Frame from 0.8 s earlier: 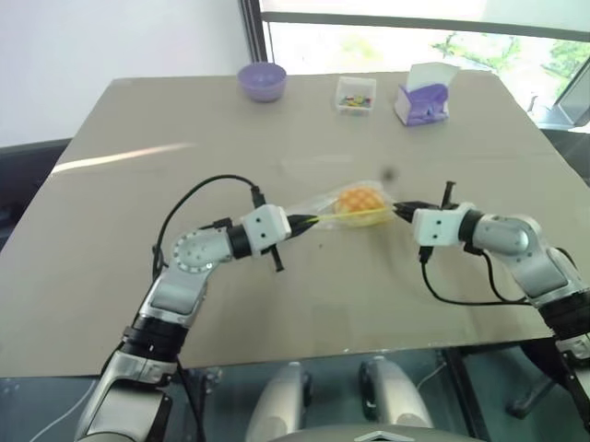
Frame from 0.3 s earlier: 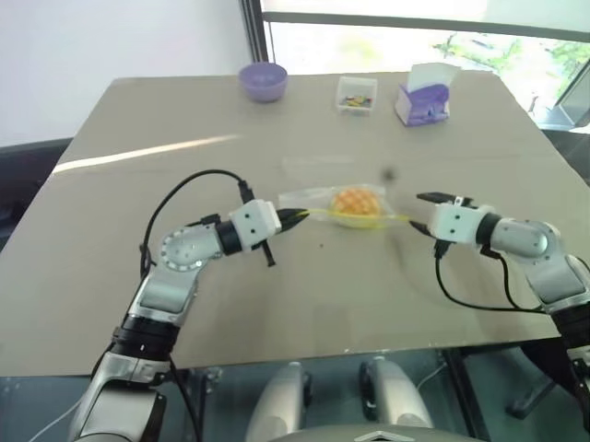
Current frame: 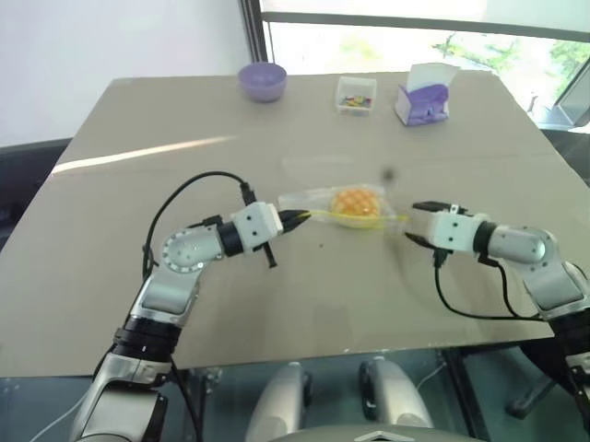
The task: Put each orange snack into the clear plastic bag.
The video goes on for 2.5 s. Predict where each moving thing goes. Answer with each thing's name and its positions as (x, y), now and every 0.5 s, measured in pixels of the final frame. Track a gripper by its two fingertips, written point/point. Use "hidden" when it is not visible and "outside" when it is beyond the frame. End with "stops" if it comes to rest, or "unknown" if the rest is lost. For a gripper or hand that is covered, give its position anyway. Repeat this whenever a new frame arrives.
clear plastic bag with yellow zipper: (341, 205) (342, 206) (341, 203) (344, 154) (341, 176) (339, 208)
round orange snack: (356, 207) (357, 207) (357, 203) (362, 153) (359, 172) (355, 199)
left gripper: (310, 211)/(311, 215) (309, 213)/(310, 217) (307, 209)/(308, 213) (302, 144)/(303, 148) (303, 174)/(308, 186) (261, 221)/(279, 248)
right gripper: (411, 205)/(404, 233) (395, 210)/(393, 221) (397, 206)/(397, 210) (407, 141)/(407, 145) (401, 165)/(397, 177) (430, 206)/(412, 235)

